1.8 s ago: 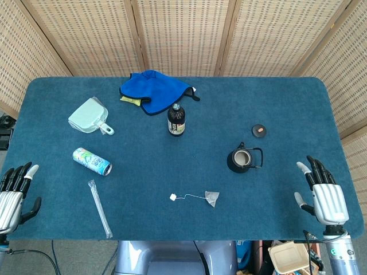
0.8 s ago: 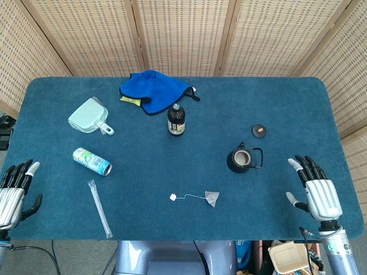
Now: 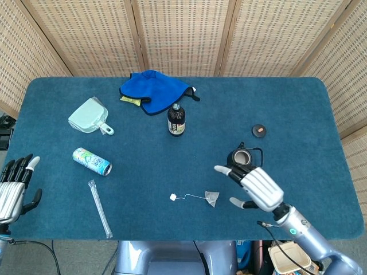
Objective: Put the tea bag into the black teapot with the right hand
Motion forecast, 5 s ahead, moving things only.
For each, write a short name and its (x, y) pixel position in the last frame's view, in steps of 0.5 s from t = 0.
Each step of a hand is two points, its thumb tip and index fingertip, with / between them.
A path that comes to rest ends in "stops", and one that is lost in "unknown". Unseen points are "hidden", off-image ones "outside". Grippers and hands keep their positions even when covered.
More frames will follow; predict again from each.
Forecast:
left robot hand: (40, 190)/(38, 158) (38, 181)/(38, 148) (37, 177)/(36, 145) (36, 176)/(35, 143) (35, 178)/(35, 145) (34, 179)/(33, 147) (32, 180)/(31, 149) (30, 181)/(29, 149) (30, 181)/(28, 149) (29, 181)/(27, 150) (27, 182)/(25, 150)
right robot hand: (231, 199)/(216, 167) (206, 199)/(185, 177) (197, 200)/(181, 185) (190, 199)/(178, 189) (184, 199)/(175, 190) (181, 200)/(173, 192) (181, 200)/(172, 193) (179, 202)/(171, 195) (178, 201)/(171, 196) (176, 200)/(171, 197) (175, 200)/(171, 197)

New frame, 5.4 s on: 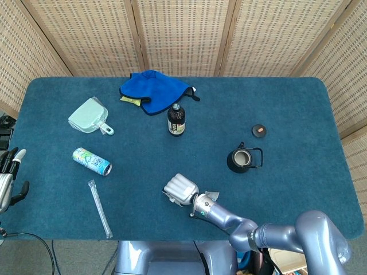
tea bag: (211, 198) (211, 198) (211, 198) (211, 198) (207, 185) (218, 176) (231, 160) (238, 146) (239, 148) (242, 152) (242, 157)
left robot hand: (27, 182)/(25, 150) (27, 182)/(25, 151) (28, 182)/(26, 150) (31, 182)/(29, 150) stops
right robot hand: (173, 201)/(170, 198) (172, 198)/(169, 196) (177, 191)/(174, 189) (185, 183)/(183, 182) (205, 170)/(203, 167) (223, 157)/(221, 153) (239, 147)/(237, 143) (251, 142)/(250, 138) (257, 141)/(256, 137) (259, 145)/(258, 141) (254, 155)/(252, 151)

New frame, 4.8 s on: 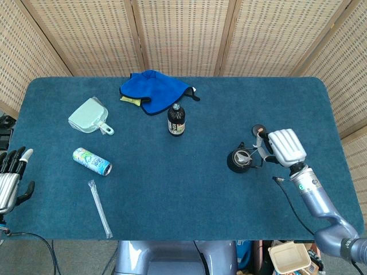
right robot hand: (259, 149)/(257, 145) (247, 163)/(243, 160) (237, 171)/(235, 168) (237, 176)/(230, 170) (240, 178)/(229, 165) (238, 172)/(233, 161) (243, 169)/(237, 158) (244, 168)/(239, 158) (246, 167)/(239, 157) stops

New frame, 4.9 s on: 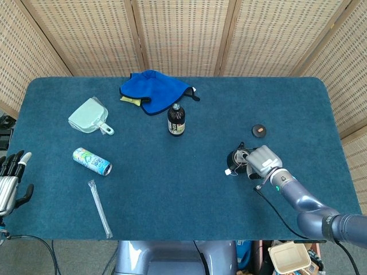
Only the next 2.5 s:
left robot hand: (32, 185)/(30, 154) (33, 185)/(33, 154) (33, 186)/(32, 154) (32, 186)/(31, 154) (30, 187)/(28, 156) (29, 194)/(24, 162)
right robot hand: (248, 166)/(239, 156) (248, 170)/(240, 158) (248, 170)/(240, 159) (252, 163)/(245, 149) (267, 159)/(266, 138) (282, 172)/(289, 147)

